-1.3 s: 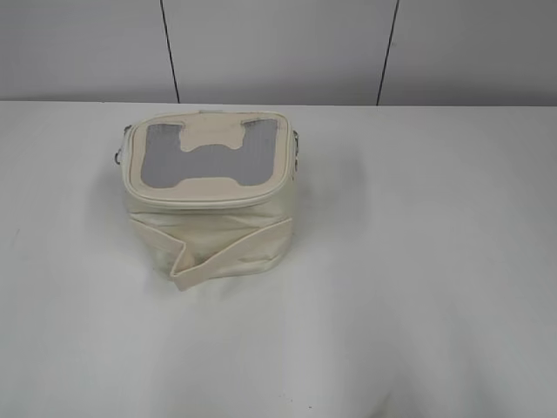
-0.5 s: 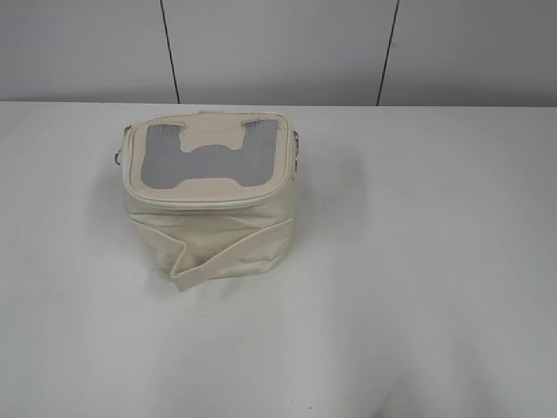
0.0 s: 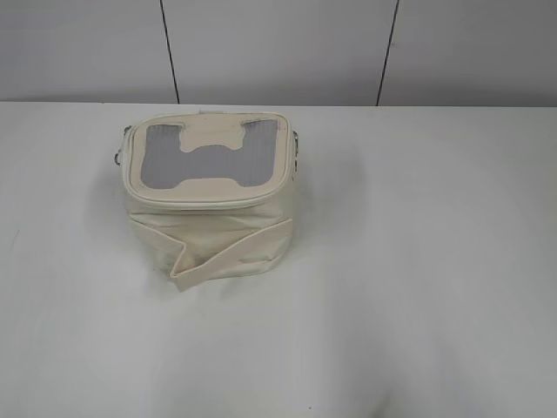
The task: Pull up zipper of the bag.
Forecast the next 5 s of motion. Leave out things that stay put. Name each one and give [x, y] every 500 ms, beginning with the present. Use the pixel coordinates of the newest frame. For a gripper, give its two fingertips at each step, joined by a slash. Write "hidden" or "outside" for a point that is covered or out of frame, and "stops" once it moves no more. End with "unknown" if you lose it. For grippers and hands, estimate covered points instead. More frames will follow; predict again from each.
robot's left gripper: outside outside outside outside outside [15, 29]/[25, 25] [93, 157]/[104, 167] [115, 157]/[127, 168] [125, 151]/[136, 161] [134, 157]/[134, 157] [104, 166]/[104, 166]
robot's right gripper: outside [424, 95]/[458, 81] [222, 73]/[240, 64] [171, 121]/[188, 112] [179, 124]/[181, 122] stops

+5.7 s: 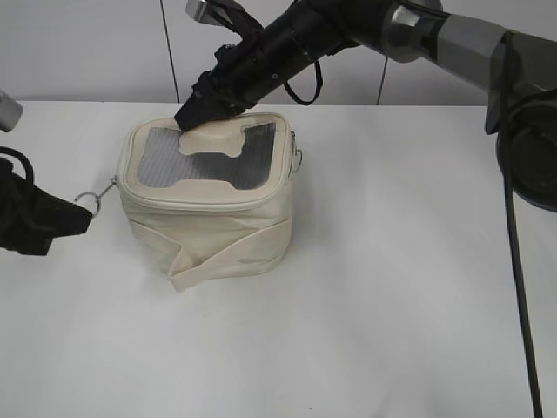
metal ring zipper pull: [94, 199] [182, 228] [191, 236] [188, 235] [194, 233] [197, 233] [199, 229] stops
robot's left gripper: [86, 219]/[86, 219] [188, 255]/[188, 255] [177, 254]/[191, 266] [93, 117]/[114, 125] [226, 64]/[239, 70] [252, 110]/[261, 121] [251, 125]/[252, 127] stops
robot's right gripper: [181, 124]/[183, 123] [181, 124]/[184, 123] [184, 118]/[201, 115] [285, 84]/[303, 89] [347, 138]/[367, 139] [341, 149]/[367, 149] [326, 170]/[350, 163] [287, 184]/[309, 171] [283, 169]/[301, 159] [283, 156]/[293, 150] [283, 160]/[293, 154]

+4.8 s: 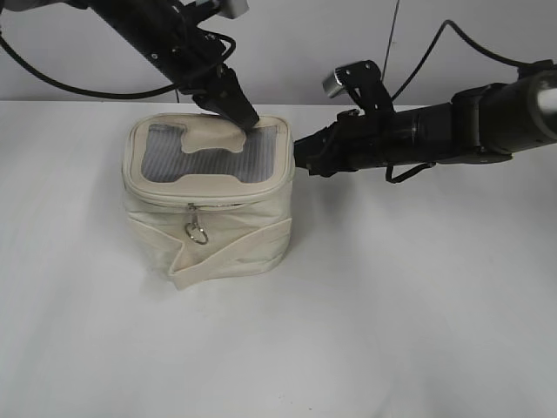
metal ring zipper pull: hidden hidden hidden [296, 171] [305, 184] [260, 203] [198, 224] [208, 226] [212, 227] [206, 228] [206, 227]
robot's left gripper: [252, 126]/[253, 127] [251, 126]/[252, 127] [251, 126]/[252, 127] [251, 126]/[252, 127] [252, 126]/[253, 127] [256, 126]/[257, 126] [263, 125]/[266, 126] [226, 74]/[236, 74] [73, 96]/[84, 97] outside outside
robot's right gripper: [283, 157]/[293, 151] [275, 162]/[285, 156] [277, 171]/[278, 170] [284, 181]/[285, 181] [311, 197]/[311, 196] [239, 264]/[239, 263] [175, 246]/[181, 243] [334, 225]/[368, 227] [510, 279]/[554, 266] outside outside

